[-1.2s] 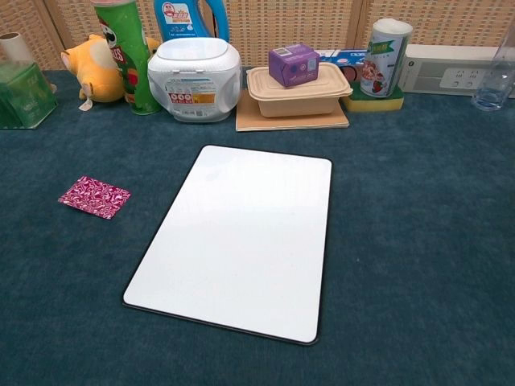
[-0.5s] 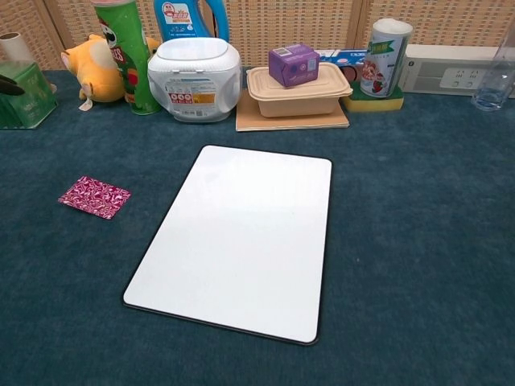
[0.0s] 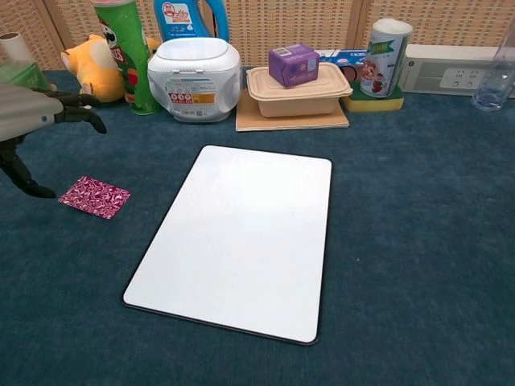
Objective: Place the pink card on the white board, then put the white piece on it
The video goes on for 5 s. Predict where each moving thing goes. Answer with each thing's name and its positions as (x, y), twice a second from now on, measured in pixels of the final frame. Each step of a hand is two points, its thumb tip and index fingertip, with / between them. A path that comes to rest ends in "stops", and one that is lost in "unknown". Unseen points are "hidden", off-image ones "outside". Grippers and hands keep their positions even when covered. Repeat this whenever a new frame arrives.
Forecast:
pink patterned card: (94, 197) (94, 197) (94, 197) (94, 197) (93, 200) (97, 190) (145, 176) (231, 181) (246, 193) stops
five-fingered robot hand: (54, 195)/(105, 132) (68, 211)/(109, 154) (68, 214)/(108, 165) (70, 216)/(107, 170) (74, 215)/(98, 183) (78, 206)/(102, 174) (124, 192)/(149, 160) (208, 196)/(231, 165) (218, 204)/(254, 143) (154, 198)/(195, 127) (81, 195)/(115, 142)

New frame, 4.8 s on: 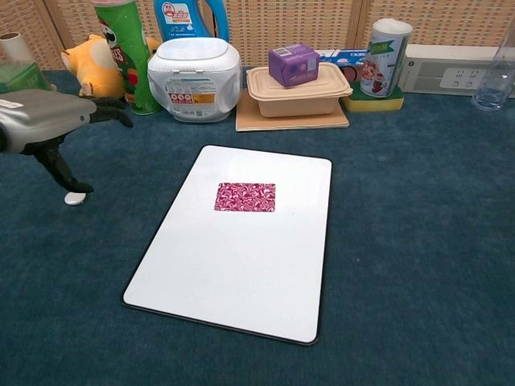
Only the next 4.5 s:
round white magnet: (75, 197) (75, 197) (75, 197) (75, 197) (78, 195) (148, 170) (217, 183) (236, 189) (238, 194) (238, 194)
five-fingered robot hand: (92, 190)/(131, 125) (66, 203)/(92, 166) (66, 210)/(87, 179) (75, 210)/(88, 190) (79, 208)/(89, 191) (149, 184)/(159, 166) (216, 196)/(227, 179) (234, 200)/(249, 171) (187, 189)/(226, 104) (23, 148)/(57, 28)

